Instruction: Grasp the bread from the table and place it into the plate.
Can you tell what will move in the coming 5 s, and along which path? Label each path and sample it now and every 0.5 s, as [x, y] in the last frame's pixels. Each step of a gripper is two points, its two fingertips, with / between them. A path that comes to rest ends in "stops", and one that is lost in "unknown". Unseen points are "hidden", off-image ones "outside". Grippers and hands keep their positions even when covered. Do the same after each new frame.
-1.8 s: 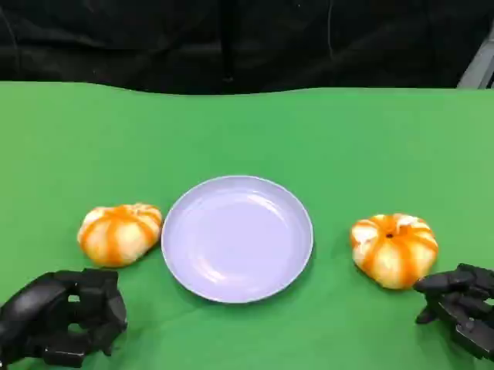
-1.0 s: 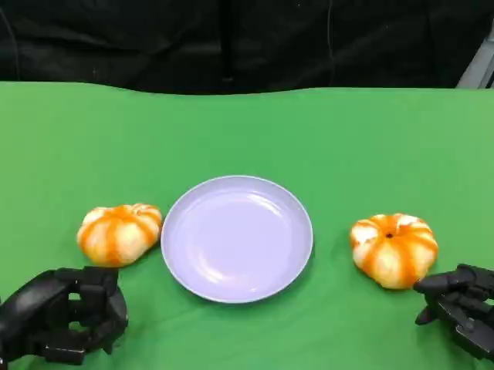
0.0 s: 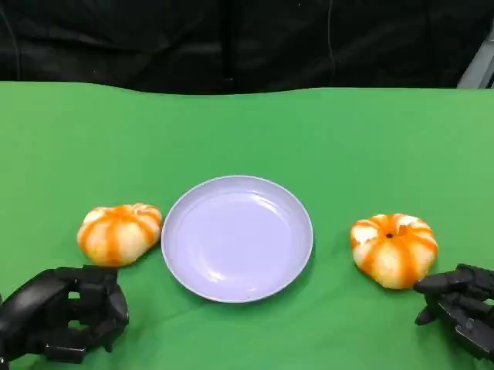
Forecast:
left gripper: [120, 322]/[126, 320] [130, 298]/[146, 271] [123, 272]/[133, 220] [119, 260]/[119, 198] [123, 258]/[118, 189] [136, 271]/[133, 202] [141, 277]/[139, 208] [141, 271]/[139, 202] [141, 265]/[138, 197] [137, 263]/[138, 198] [132, 266]/[139, 205]

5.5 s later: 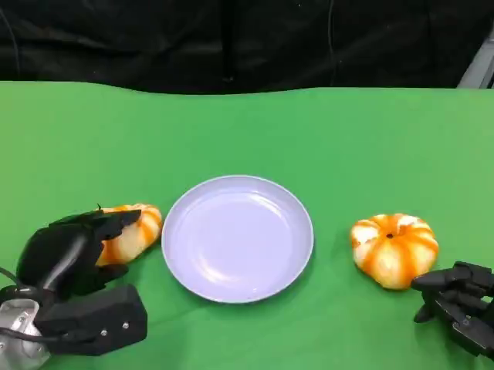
orange-striped bread roll: [120, 235] [120, 235] [118, 235] [114, 227] [121, 208] [146, 189] [188, 200] [221, 222] [238, 237] [237, 241] [239, 235]
left gripper: [127, 268]/[140, 212] [121, 264]/[140, 216] [120, 264]/[137, 223] [120, 259]/[132, 223] [127, 243]/[137, 209] [151, 227]/[164, 194] [187, 237]/[205, 205] [218, 257]/[239, 225] [234, 272]/[256, 237] [234, 275]/[256, 234] [240, 264]/[254, 208]

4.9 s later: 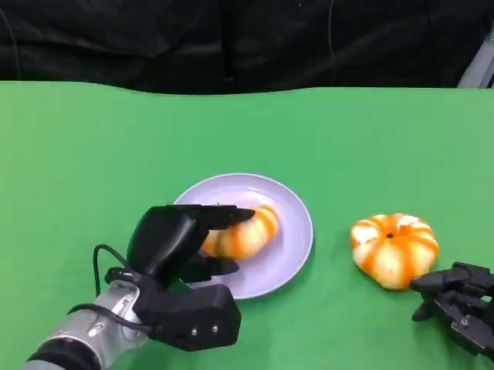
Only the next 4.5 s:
orange-striped bread roll: [238, 233] [242, 242] stops
left gripper: [238, 267]/[254, 213] [248, 251]/[252, 188] [208, 228]/[218, 167] [169, 204]/[183, 146] [114, 200]/[131, 146] [81, 214]/[99, 165] [96, 242]/[111, 199] [127, 277]/[139, 243] [119, 287]/[137, 269] [112, 288]/[131, 282]

